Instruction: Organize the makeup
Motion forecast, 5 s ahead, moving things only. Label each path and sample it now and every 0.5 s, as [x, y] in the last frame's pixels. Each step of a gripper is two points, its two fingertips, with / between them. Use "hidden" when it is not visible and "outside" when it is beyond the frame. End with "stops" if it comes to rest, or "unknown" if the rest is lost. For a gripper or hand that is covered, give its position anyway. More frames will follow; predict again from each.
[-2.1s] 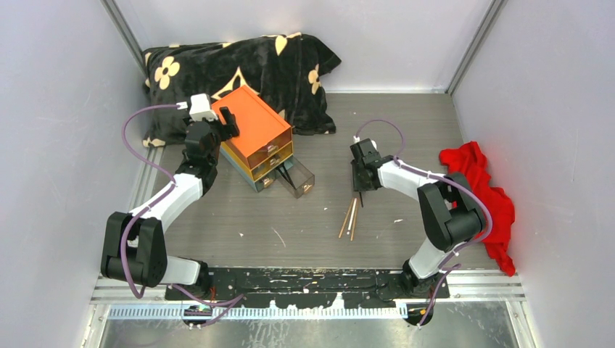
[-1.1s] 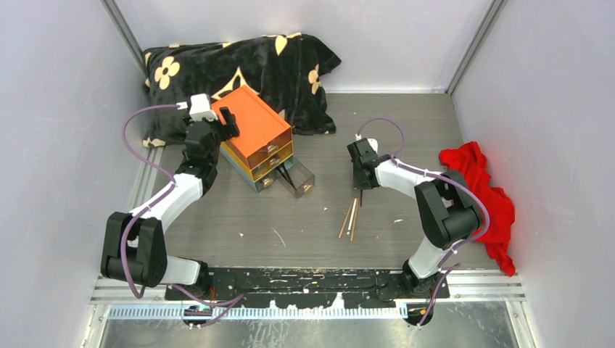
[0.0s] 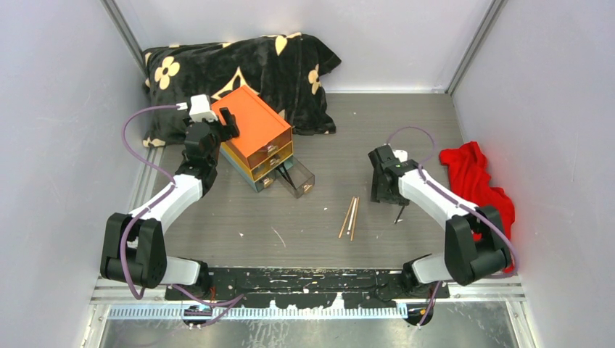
thin black makeup brush: [406, 202] [416, 209] [418, 209] [414, 207] [405, 202] [377, 174] [329, 172] [301, 178] [296, 181] [295, 179] [295, 176]
robot's right gripper: [381, 200]/[401, 203] [405, 200]/[422, 209] [409, 211]/[421, 221] [414, 205]/[418, 208] [412, 199]/[412, 199] [378, 171]/[378, 171] [319, 164]/[319, 164] [297, 174]/[297, 174] [294, 182]/[294, 182] [294, 169]/[294, 169] [295, 173]/[295, 173]

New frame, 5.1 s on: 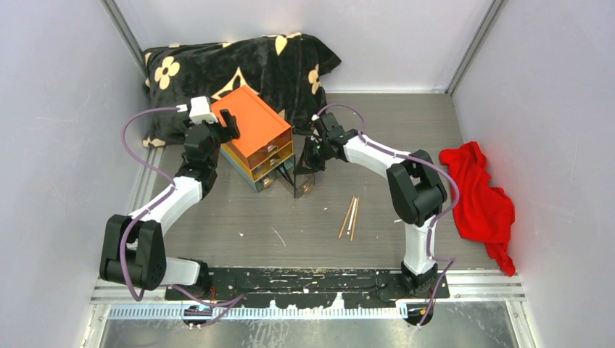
thin black makeup brush: [295, 176] [291, 175] [294, 175] [297, 174] [299, 169] [301, 165] [298, 163] [296, 162] [298, 162] [300, 170] [297, 176]
robot's right gripper: [296, 173]/[296, 173] [293, 171]/[293, 171] [291, 169]/[297, 171] [296, 169]/[297, 169] [300, 160]/[301, 160] [302, 156]/[303, 156] [302, 156]/[303, 156] [294, 148]/[296, 148] [299, 147]/[301, 147] [303, 168]/[304, 168] [295, 171]/[296, 171]

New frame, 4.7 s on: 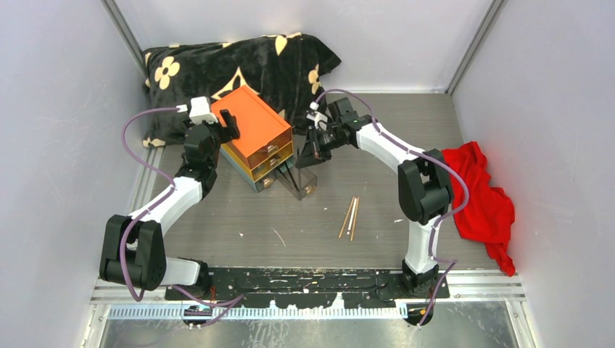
thin black makeup brush: [299, 172] [295, 180] [292, 186] [282, 202] [276, 211] stops
robot's right gripper: [297, 167]/[298, 167] [293, 174]/[294, 175] [292, 177]/[293, 177] [293, 178]/[297, 180] [298, 162]/[303, 160] [320, 194]/[329, 183] [288, 209]/[292, 196] [277, 216]/[279, 198] [279, 205]/[279, 189] [279, 211]/[278, 196] [278, 212]/[277, 198]

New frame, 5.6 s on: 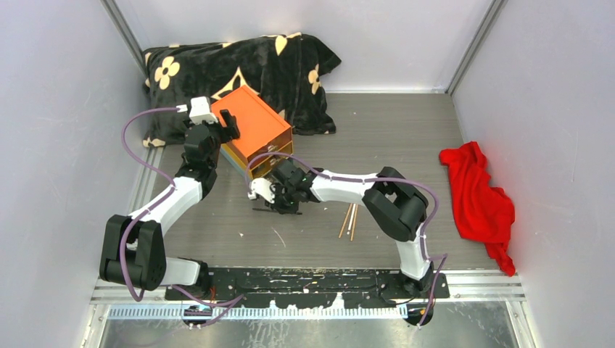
thin black makeup brush: [278, 211] [289, 208] [297, 189] [299, 177] stops
robot's right gripper: [281, 212]/[281, 212] [293, 221]/[293, 220] [300, 204]/[300, 204] [304, 169]/[305, 168] [314, 183]/[314, 183] [315, 162]/[329, 150] [299, 168]/[308, 163] [290, 172]/[298, 168] [293, 169]/[300, 166] [296, 173]/[301, 171] [300, 171]/[301, 170]

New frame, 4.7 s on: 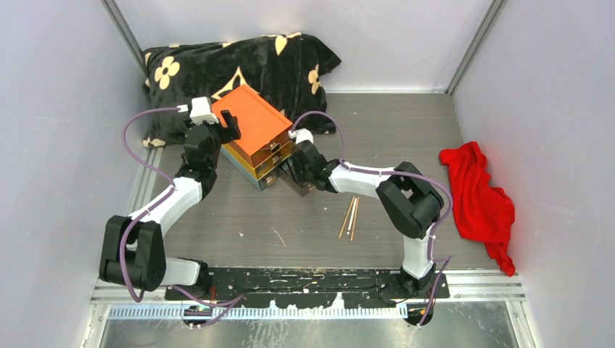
robot's right gripper: [299, 172]/[300, 171] [301, 168]/[302, 168] [302, 160]/[303, 160] [301, 165]/[302, 165] [304, 186]/[305, 186] [297, 169]/[298, 169] [302, 183]/[303, 183] [300, 181]/[301, 181] [302, 174]/[303, 174] stops

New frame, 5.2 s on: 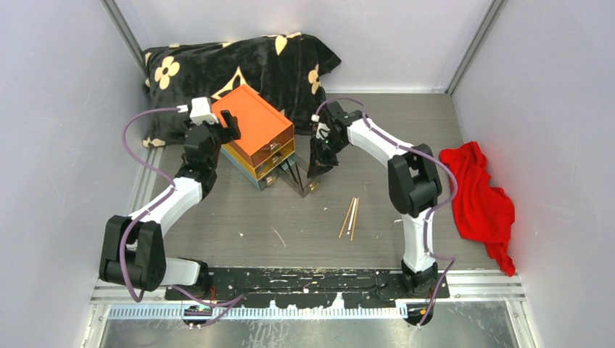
robot's right gripper: [308, 177]/[310, 177] [309, 186]/[309, 186] [309, 193]/[310, 193] [304, 193]/[305, 193] [299, 185]/[299, 185] [312, 174]/[312, 174] [307, 174]/[310, 172] [297, 175]/[300, 174] [295, 182]/[299, 180] [297, 185]/[302, 182] [298, 185]/[298, 185]

